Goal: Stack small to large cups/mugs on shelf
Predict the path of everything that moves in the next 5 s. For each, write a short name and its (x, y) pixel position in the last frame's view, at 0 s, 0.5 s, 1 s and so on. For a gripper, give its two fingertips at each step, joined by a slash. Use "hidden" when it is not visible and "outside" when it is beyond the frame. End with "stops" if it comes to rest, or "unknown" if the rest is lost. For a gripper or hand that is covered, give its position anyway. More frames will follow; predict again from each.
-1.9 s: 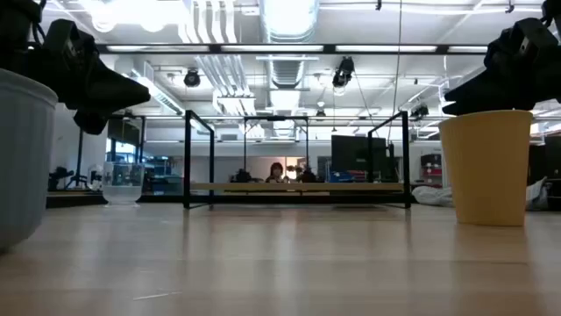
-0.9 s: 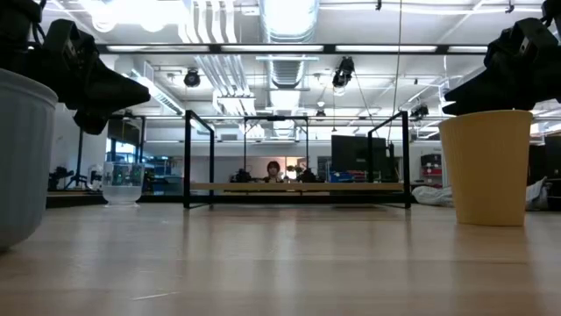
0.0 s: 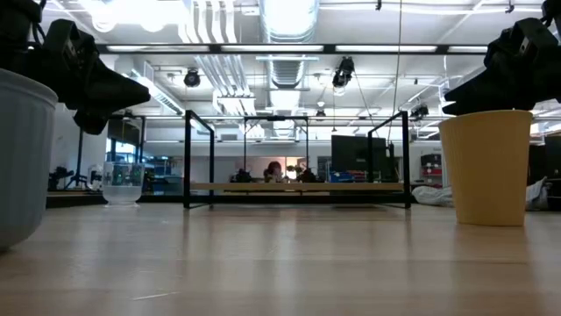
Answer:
robot's left gripper: (146, 101)/(146, 97) (146, 101)/(146, 97) (146, 101)/(146, 97) (146, 101)/(146, 97) (147, 101)/(146, 103) (152, 53)/(151, 50) outside outside outside (120, 32)/(122, 24) (98, 56)/(96, 52)
robot's right gripper: (445, 100)/(443, 110) (445, 100)/(443, 110) (445, 100)/(443, 110) (444, 99)/(443, 109) (444, 97)/(442, 108) (447, 47)/(443, 62) outside outside outside outside outside

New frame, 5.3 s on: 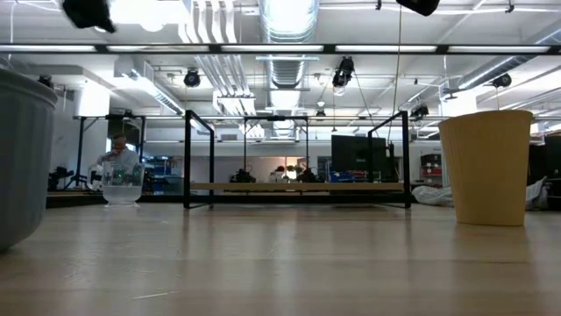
clear glass mug: (122, 183) (122, 183) (122, 183) (122, 183) (122, 183) (123, 183) (126, 163) (130, 138) (133, 112) (191, 92) (248, 71)
robot's left gripper: (128, 41)/(122, 28) (125, 92)/(119, 90) (134, 119)/(134, 118) (136, 148)/(137, 148) (135, 151)/(136, 151) (134, 160)/(136, 161) (132, 170)/(133, 171) (131, 152)/(131, 152) (138, 87)/(138, 87) (194, 23)/(194, 23) (248, 52)/(248, 52)

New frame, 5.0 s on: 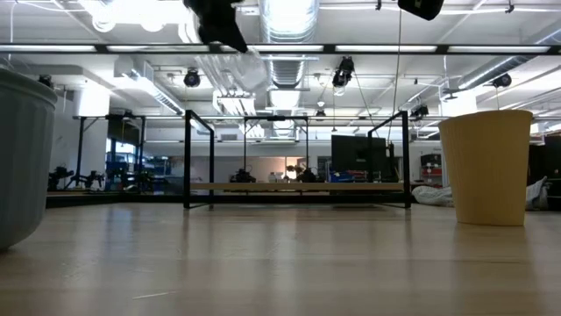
clear glass mug: (248, 71) (246, 124) (235, 150) (232, 157) (229, 162) (231, 162) (236, 162) stops
robot's left gripper: (248, 52)/(248, 52) (242, 106)/(242, 106) (241, 133)/(241, 133) (237, 136)/(237, 136) (235, 144)/(235, 144) (240, 144)/(240, 144) (242, 143)/(243, 143) (245, 122)/(246, 122) (229, 39)/(230, 34) outside (78, 32)/(72, 18)
robot's right gripper: outside outside outside/(392, 1) outside/(393, 3) outside/(392, 3) outside/(392, 3) outside/(392, 3) outside/(392, 3) (405, 1)/(403, 14) (421, 19)/(419, 30) (425, 34)/(424, 45)

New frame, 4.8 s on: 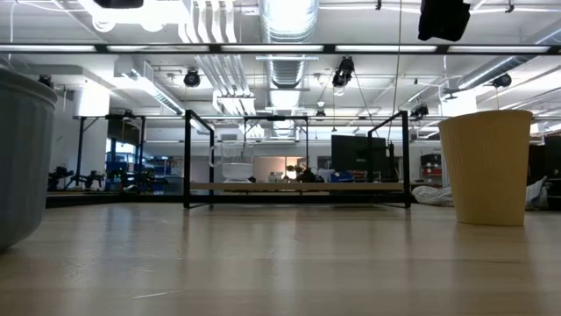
gray ceramic mug: (18, 159) (18, 159) (18, 159) (18, 159) (18, 159) (95, 118) (167, 97) (231, 108) (282, 119) (283, 131) (284, 143)
robot's left gripper: (109, 7)/outside (75, 44)/(69, 27) (9, 82)/outside (9, 113)/outside (21, 128)/(5, 116) (47, 119)/(46, 118) (221, 93)/(221, 93) (287, 66)/(287, 66) (297, 96)/(297, 96) (309, 123)/(309, 123) (296, 130)/(296, 130)
robot's right gripper: (424, 30)/(422, 40) (428, 41)/(427, 51) (441, 68)/(440, 77) (440, 71)/(439, 80) (438, 70)/(438, 79) (434, 67)/(433, 76) (430, 65)/(430, 74) (415, 61)/(416, 71) stops

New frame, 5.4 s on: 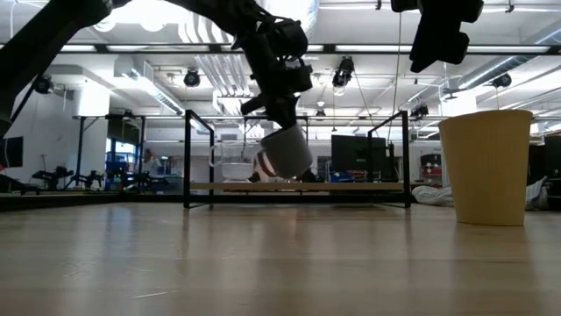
gray ceramic mug: (285, 152) (288, 154) (290, 156) (293, 158) (295, 159) stops
robot's left gripper: (295, 132)/(295, 132) (293, 136)/(293, 136) (299, 133)/(297, 135) (298, 141)/(296, 143) (298, 143)/(296, 145) (300, 140)/(298, 142) (305, 135)/(304, 138) (309, 123)/(308, 125) (311, 108)/(312, 109) (315, 122)/(315, 122) (307, 138)/(307, 138)
robot's right gripper: (413, 64)/(414, 72) (380, 63)/(385, 69) (364, 68)/(370, 74) (363, 72)/(369, 77) stops

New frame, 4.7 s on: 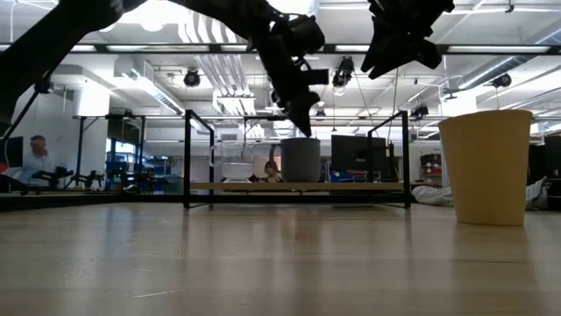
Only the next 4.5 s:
robot's left gripper: (310, 134)/(310, 134) (308, 138)/(308, 138) (312, 145)/(312, 145) (317, 144)/(317, 144) (311, 140)/(311, 140) (305, 108)/(305, 108) (318, 81)/(318, 81) (302, 65)/(303, 65) (300, 50)/(302, 50) (297, 40)/(299, 40)
robot's right gripper: (364, 72)/(369, 78) (364, 75)/(370, 80) (365, 75)/(370, 80) (365, 75)/(370, 80) (365, 75)/(370, 80) (365, 75)/(371, 80) (366, 67)/(370, 74) (479, 66)/(478, 76) (475, 98)/(477, 104) (480, 124)/(482, 128)

